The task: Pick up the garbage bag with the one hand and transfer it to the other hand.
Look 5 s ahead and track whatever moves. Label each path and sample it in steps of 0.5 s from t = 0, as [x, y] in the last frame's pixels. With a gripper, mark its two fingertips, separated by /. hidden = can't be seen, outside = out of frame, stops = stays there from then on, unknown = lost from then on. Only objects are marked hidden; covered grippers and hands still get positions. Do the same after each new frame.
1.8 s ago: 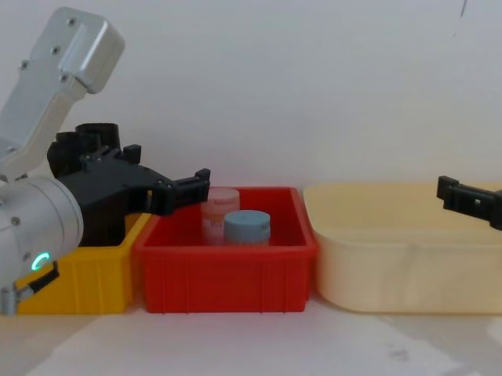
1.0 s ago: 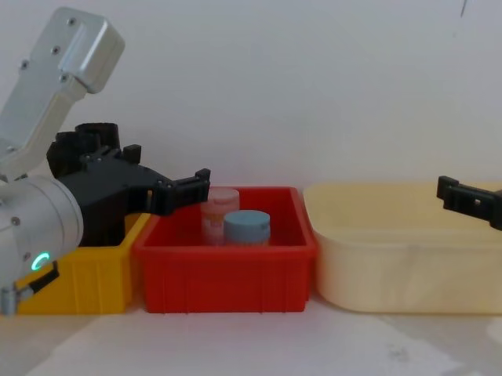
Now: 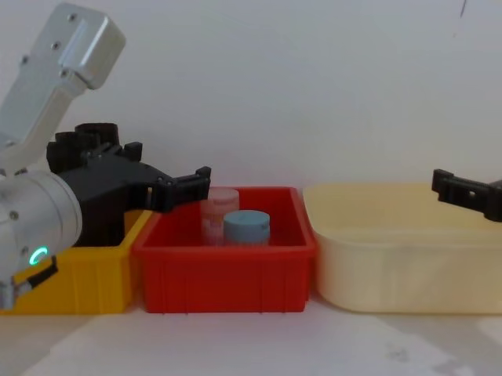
left gripper: [206, 182]/[137, 154] [178, 137]/[110, 110] [72, 93]/[3, 79] [49, 104]/[2, 91] [27, 115]/[0, 103] [32, 140]/[0, 129] [50, 157]/[2, 145] [67, 162]/[14, 151] [82, 163]/[38, 151] [90, 164]/[54, 152] [89, 166]/[59, 155]
right gripper: [436, 182]/[500, 172] [386, 154]/[453, 147] [322, 128]/[372, 125] [280, 131]/[327, 125] [238, 133]/[283, 125] [216, 138]/[260, 129] [202, 138]/[247, 130] [189, 139]/[235, 130] [180, 145]/[226, 136] [178, 153]/[224, 144] [185, 166]/[231, 157]

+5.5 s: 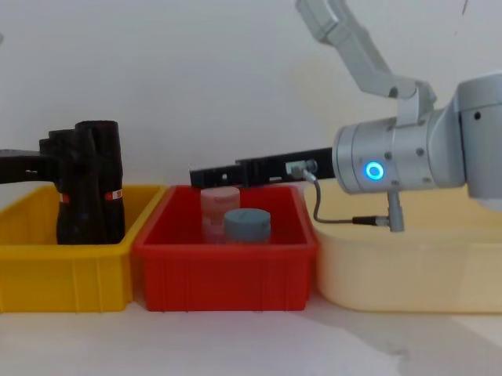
black garbage bag roll: [78, 202] [78, 202] [78, 202] [78, 202] [78, 202] [78, 202] [78, 202] [80, 193] [89, 120] [130, 68] [202, 60]
toothpick jar with blue lid: [247, 248] [247, 248] [247, 248] [247, 248] [247, 248] [249, 248] [249, 248] [252, 241] [267, 180] [320, 136] [400, 135]
left gripper: [88, 168]/[63, 157] [88, 168]/[63, 157] [88, 168]/[63, 157] [88, 168]/[63, 157] [88, 168]/[63, 157] [88, 168]/[63, 157] [88, 168]/[63, 157] [89, 159]/[63, 148] [92, 83]/[67, 73] [133, 22]/[109, 18] [204, 13]/[184, 8]
right gripper: [193, 179]/[238, 169] [212, 208]/[253, 196] [220, 215]/[262, 202] [217, 223]/[260, 209] [217, 233]/[257, 219] [224, 233]/[240, 221] [224, 233]/[240, 221] [227, 227]/[243, 214] [242, 162]/[258, 152] [295, 119]/[311, 109] [374, 119]/[389, 109]

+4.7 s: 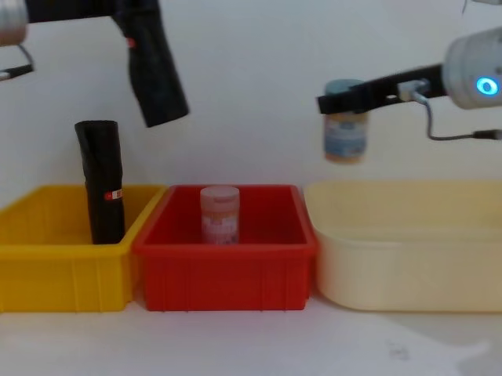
black garbage bag roll: [149, 51] [237, 67] [307, 89] [323, 97] [328, 99] [330, 99] [332, 99] [335, 97] stops
toothpick jar with blue lid: [345, 121] [436, 143] [465, 231] [455, 230] stops
left gripper: [152, 0]/[129, 0] [239, 21]/[220, 13] [313, 49]/[297, 42] [332, 55]/[316, 47] [338, 59]/[322, 50] [339, 59]/[323, 51] stops
right gripper: [320, 105]/[336, 96] [409, 128]/[424, 118] [442, 145]/[475, 137] [435, 148]/[475, 140] [401, 141]/[449, 132] [336, 136]/[384, 127] [332, 139]/[364, 131] [328, 138]/[348, 130] [321, 133]/[336, 125] [315, 132]/[330, 124] [316, 131]/[329, 123]

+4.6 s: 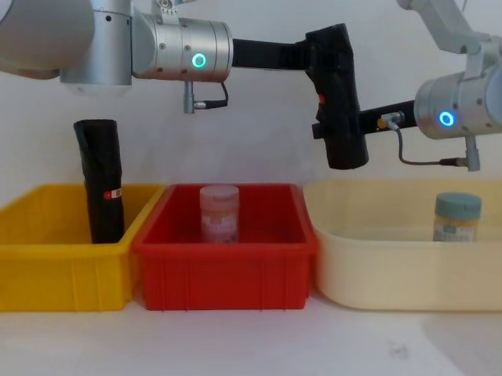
black garbage bag roll: [336, 96] [337, 96] [338, 96] [338, 96] [338, 96] [338, 96] [339, 96] [380, 92] [421, 88] [415, 127] [398, 176]
left gripper: [340, 58]/[327, 50] [340, 58]/[327, 50] [340, 58]/[327, 50] [340, 58]/[327, 50] [340, 58]/[327, 50] [340, 58]/[327, 50] [355, 61]/[318, 55] [359, 61]/[315, 56] [362, 60]/[313, 56] stops
right gripper: [315, 132]/[329, 124] [317, 131]/[330, 123] [318, 130]/[330, 122] [318, 130]/[330, 122] [318, 130]/[330, 122] [318, 130]/[330, 122] [318, 130]/[330, 122] [357, 125]/[370, 118] [396, 120]/[409, 113] [408, 119]/[428, 112] [413, 120]/[440, 111]

